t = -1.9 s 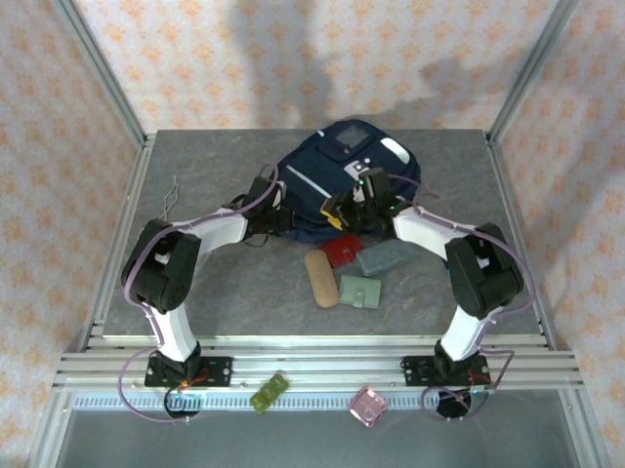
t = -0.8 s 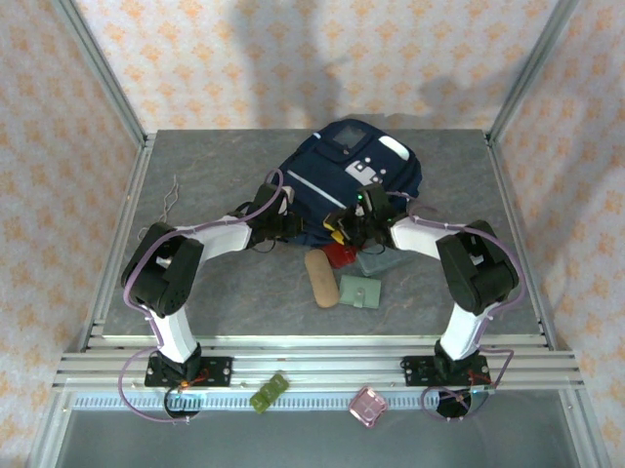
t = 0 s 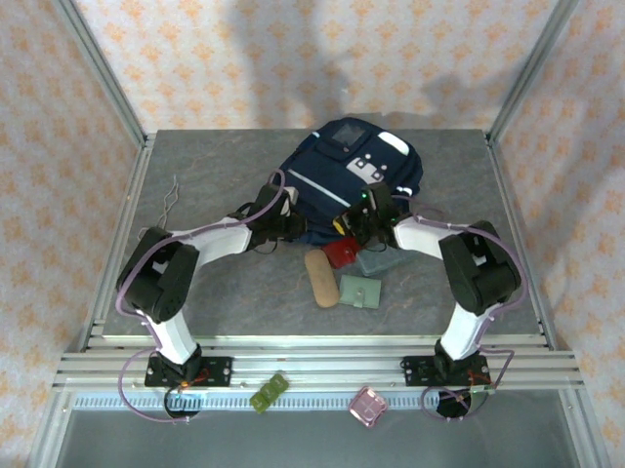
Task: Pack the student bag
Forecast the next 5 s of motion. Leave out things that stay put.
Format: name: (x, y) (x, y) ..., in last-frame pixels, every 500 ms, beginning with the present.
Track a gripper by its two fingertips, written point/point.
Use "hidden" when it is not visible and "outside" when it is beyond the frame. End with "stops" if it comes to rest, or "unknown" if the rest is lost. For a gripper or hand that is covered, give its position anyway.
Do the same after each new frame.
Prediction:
left gripper: (307, 223)/(306, 230) (314, 195)/(314, 202) (316, 203)/(316, 210) (316, 204)/(316, 209) (317, 201)/(317, 206) (311, 200)/(311, 205) (300, 200)/(300, 205) (285, 203)/(285, 208) (284, 203)/(285, 209) (294, 196)/(295, 202) (290, 190)/(292, 196)
right gripper: (334, 224)/(333, 219) (341, 198)/(343, 194) (341, 193)/(343, 189) (340, 190)/(342, 186) (339, 188)/(341, 184) (339, 189)/(341, 185) (339, 193)/(341, 189) (336, 191)/(337, 187) (336, 178)/(337, 174) (341, 180)/(343, 176) (341, 190)/(343, 186)

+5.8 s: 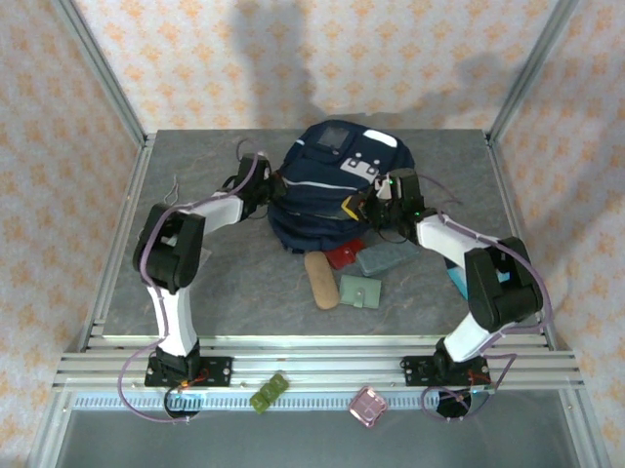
navy blue backpack: (338, 183) (320, 181) (302, 179) stops
left gripper: (284, 181)/(286, 187) (275, 181)/(277, 187) (266, 180)/(268, 186) (275, 182)/(278, 188) (297, 200)/(299, 206) (303, 197)/(305, 202) (304, 200)/(305, 206) (305, 202)/(305, 207) (298, 198)/(299, 204) stops
right gripper: (342, 207)/(344, 203) (331, 202)/(333, 198) (320, 198)/(323, 194) (313, 187)/(315, 183) (310, 177)/(311, 174) (306, 177)/(308, 173) stops

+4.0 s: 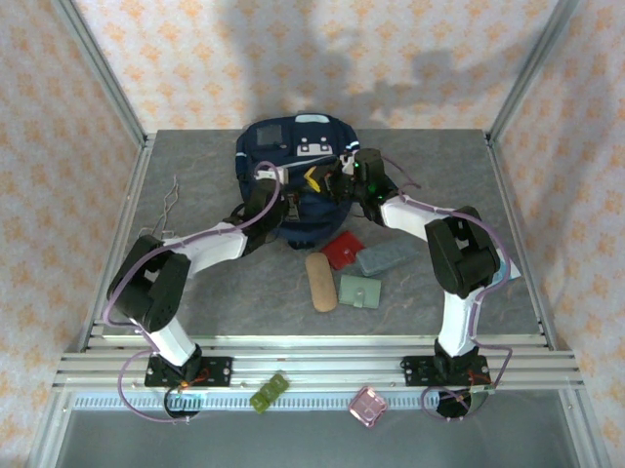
navy blue backpack: (298, 176) (298, 176) (298, 176) (299, 178) (301, 179) (304, 180) (308, 180) stops
left gripper: (298, 198)/(299, 204) (301, 199)/(302, 205) (300, 200)/(300, 206) (290, 204)/(290, 210) (277, 207)/(277, 213) (266, 204)/(266, 210) (266, 198)/(266, 205) (308, 195)/(306, 206) (321, 187)/(320, 195) (314, 176)/(312, 184) (311, 176)/(310, 184)
right gripper: (304, 176)/(306, 173) (304, 177)/(306, 173) (304, 179)/(306, 175) (310, 181)/(312, 177) (319, 183)/(321, 179) (329, 180)/(331, 176) (336, 174)/(338, 170) (331, 169)/(333, 165) (334, 169)/(337, 164) (354, 191)/(352, 178) (399, 271)/(371, 243)

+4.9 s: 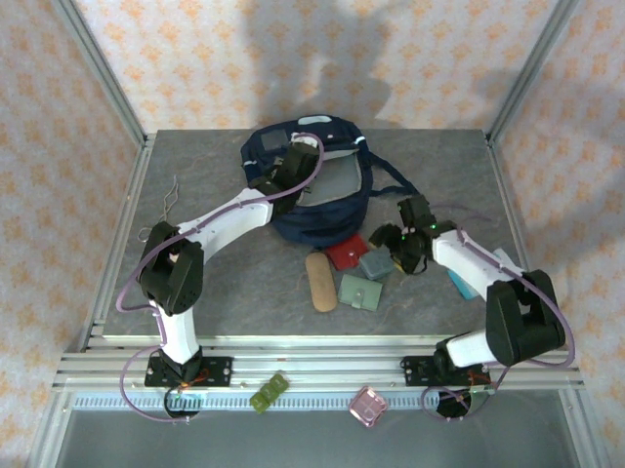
grey-blue rectangular case: (390, 257) (390, 257) (390, 257) (389, 256) (387, 252) (374, 214) (335, 198) (316, 193) stops
right gripper: (399, 270)/(372, 243) (398, 274)/(368, 241) (397, 279)/(363, 240) (394, 281)/(360, 247) (391, 276)/(365, 252) (376, 232)/(353, 214) (344, 213)/(318, 206) (329, 209)/(302, 207) (328, 219)/(315, 215) (328, 226)/(325, 221) (330, 226)/(328, 221)

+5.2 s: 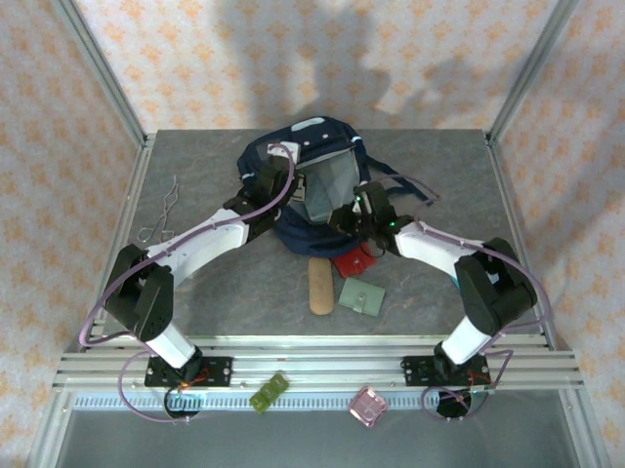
grey-blue rectangular case: (316, 194) (308, 175) stops
tan glasses case: (320, 286) (320, 286) (320, 286) (320, 286) (320, 286) (323, 283) (325, 265) (331, 225) (330, 195) stops
right gripper: (331, 226)/(329, 221) (311, 196)/(310, 190) (314, 200)/(312, 195) (316, 280)/(313, 261) (321, 301)/(302, 296) (333, 302)/(305, 304) (338, 290)/(313, 290) (343, 246)/(319, 245) (342, 209)/(316, 209) (337, 212)/(318, 210) (331, 230)/(328, 223)

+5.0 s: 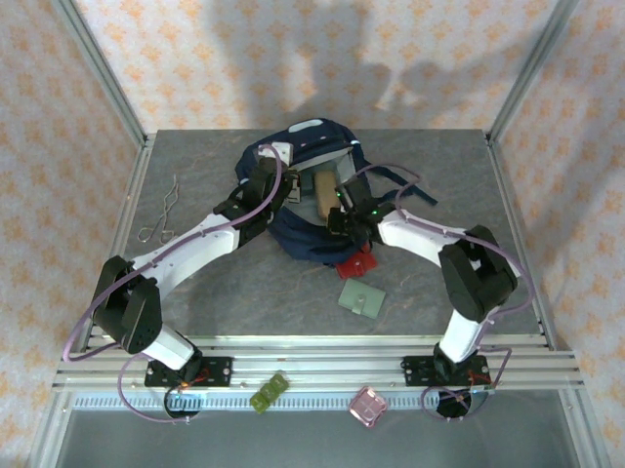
navy blue backpack: (307, 187) (307, 187) (302, 185) (298, 183) (270, 181) (276, 179) stops
tan glasses case: (327, 196) (322, 172) (318, 167) (313, 163) (281, 166) hidden hidden hidden hidden hidden hidden
left gripper: (300, 179)/(298, 187) (298, 182)/(296, 190) (296, 183)/(294, 191) (294, 183)/(292, 191) (295, 186)/(293, 194) (330, 177)/(329, 189) (267, 198)/(270, 206) (263, 200)/(267, 206) (260, 197)/(263, 203) stops
right gripper: (331, 230)/(328, 223) (329, 191)/(326, 185) (336, 205)/(333, 199) (342, 219)/(339, 213) (334, 190)/(332, 184) (351, 206)/(349, 198) (321, 224)/(323, 212) (317, 224)/(319, 212) stops

